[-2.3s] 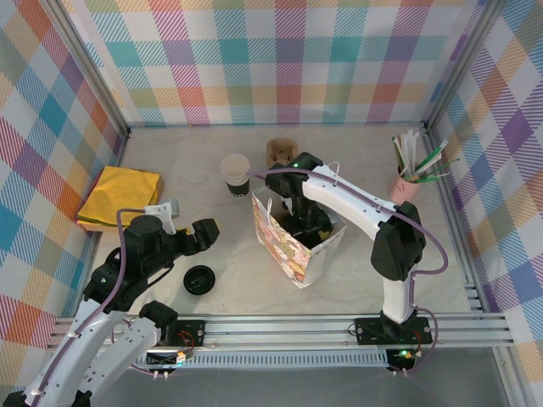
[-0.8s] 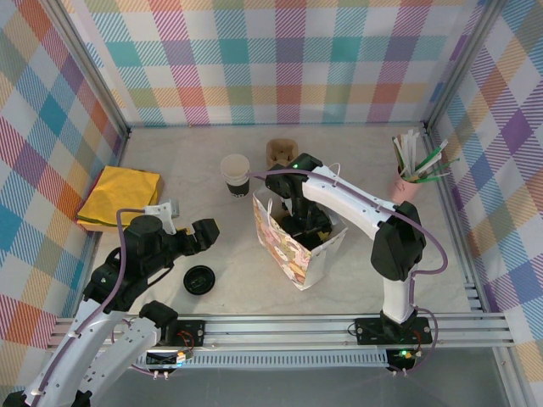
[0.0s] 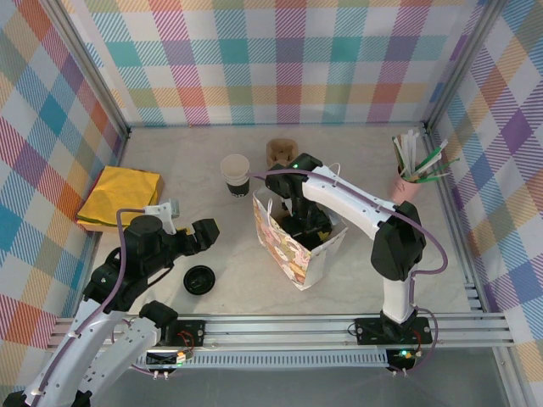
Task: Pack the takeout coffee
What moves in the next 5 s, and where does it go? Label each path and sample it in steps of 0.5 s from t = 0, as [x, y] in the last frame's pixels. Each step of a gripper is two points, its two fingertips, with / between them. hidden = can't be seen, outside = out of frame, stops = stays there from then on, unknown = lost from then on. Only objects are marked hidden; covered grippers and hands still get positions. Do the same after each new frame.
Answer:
robot's left gripper: [190, 230]/[216, 223] [190, 230]/[216, 223] [190, 230]/[216, 223] [190, 230]/[216, 223] [192, 230]/[218, 223] [209, 221]/[230, 214] [228, 216]/[250, 211] [237, 200]/[258, 195] stops

